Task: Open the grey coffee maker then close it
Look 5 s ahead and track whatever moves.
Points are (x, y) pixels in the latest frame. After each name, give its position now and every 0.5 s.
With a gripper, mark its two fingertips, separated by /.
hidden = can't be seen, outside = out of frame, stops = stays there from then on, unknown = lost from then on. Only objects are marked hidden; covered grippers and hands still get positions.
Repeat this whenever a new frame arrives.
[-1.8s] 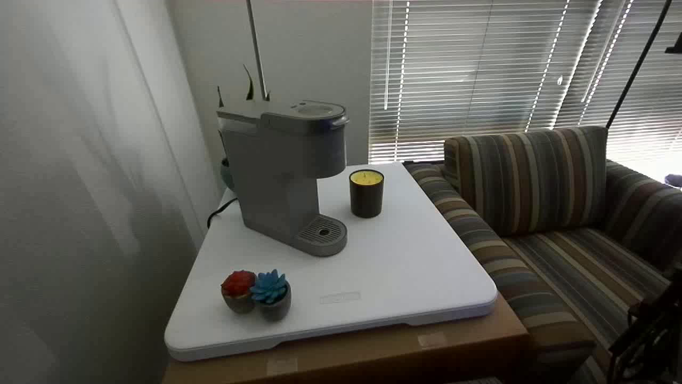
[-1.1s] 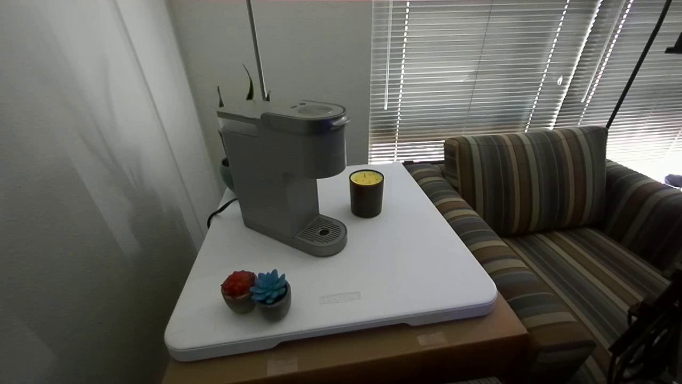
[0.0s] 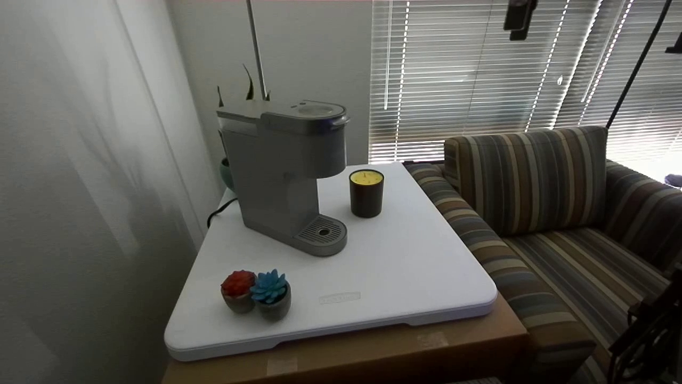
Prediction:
black robot gripper: (517, 39)/(514, 30) (468, 50)/(487, 45) (424, 67)/(462, 67) (394, 95)/(444, 97) (373, 104)/(427, 111) (350, 123)/(400, 137) (338, 125)/(379, 142) (336, 125)/(361, 136) (334, 126)/(343, 130) (332, 127)/(336, 129) (331, 128)/(334, 131)

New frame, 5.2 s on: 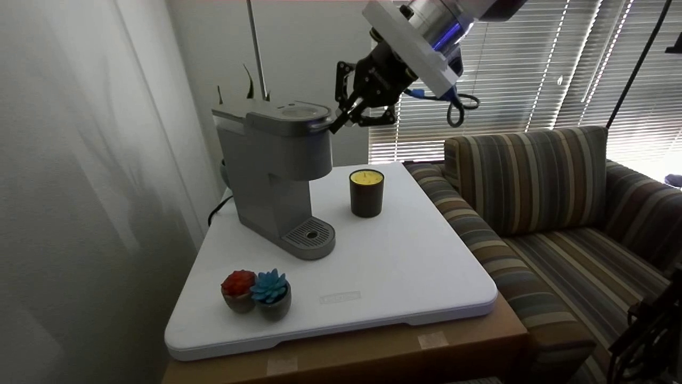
black robot gripper: (330, 129)/(334, 132) (332, 129)/(335, 131) (336, 123)/(339, 126) (335, 102)/(339, 106) (331, 85)/(335, 89) (336, 81)/(339, 84) (355, 106)/(358, 109) (332, 102)/(335, 105) (325, 103)/(330, 106) (320, 93)/(323, 96) (312, 76)/(315, 79)

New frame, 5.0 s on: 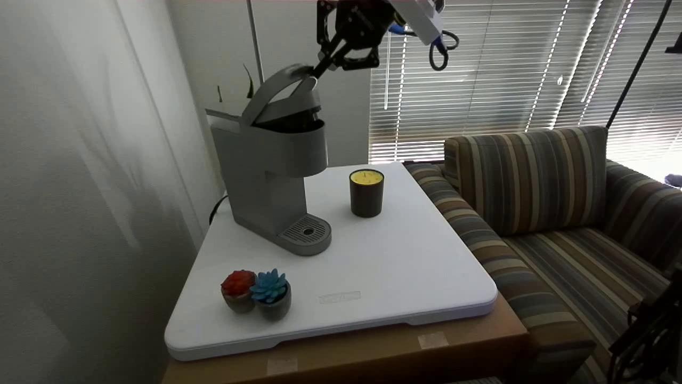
black robot gripper: (312, 76)/(315, 79) (305, 49)/(308, 53) (304, 51)/(307, 54) (335, 72)/(339, 75) (321, 84)/(325, 87) (311, 84)/(315, 86) (304, 71)/(308, 74) (295, 53)/(299, 56) (287, 45)/(291, 48) (281, 42)/(286, 45) (278, 41)/(282, 44)

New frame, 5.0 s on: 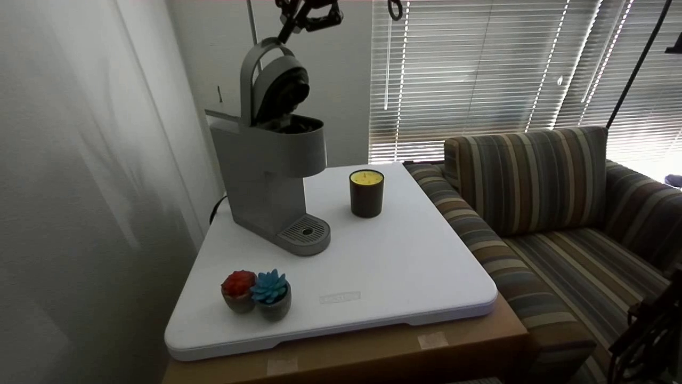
black robot gripper: (278, 41)/(282, 44) (279, 41)/(283, 44) (295, 47)/(299, 49) (307, 45)/(311, 47) (318, 42)/(323, 45) (304, 42)/(309, 44) (274, 42)/(278, 44) (266, 44)/(270, 46) (263, 47)/(268, 49) (267, 51)/(273, 53) (273, 56)/(281, 57)

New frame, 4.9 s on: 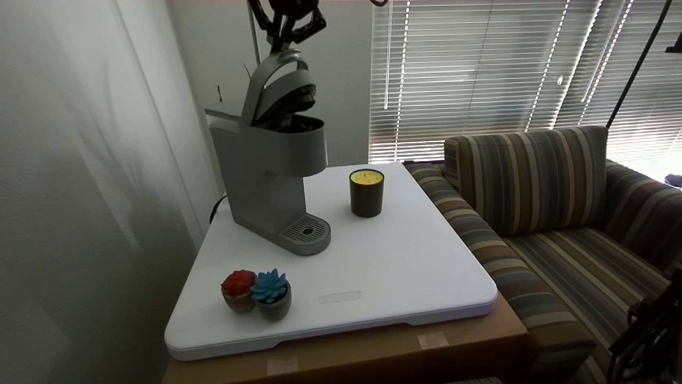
grey coffee maker: (270, 157) (270, 162) (270, 169) (270, 168) (270, 167) (270, 167) (270, 168) (270, 168) stops
black robot gripper: (272, 54)/(279, 55) (282, 69)/(291, 70) (294, 95)/(303, 96) (291, 93)/(297, 94) (290, 89)/(295, 90) (303, 75)/(308, 75) (314, 66)/(318, 66) (309, 87)/(314, 87) (310, 92)/(314, 92) (316, 108)/(320, 108) (320, 118)/(324, 118)

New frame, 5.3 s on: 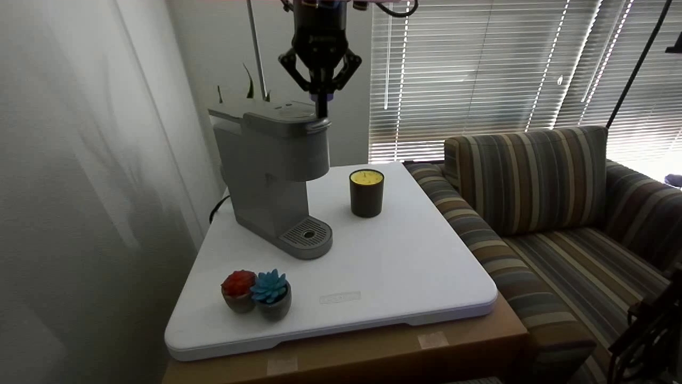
black robot gripper: (320, 117)/(324, 117) (319, 117)/(323, 117) (317, 113)/(322, 113) (316, 109)/(321, 109) (320, 109)/(325, 109) (326, 120)/(331, 120) (330, 128)/(335, 128) (328, 125)/(333, 125) (324, 122)/(328, 122) stops

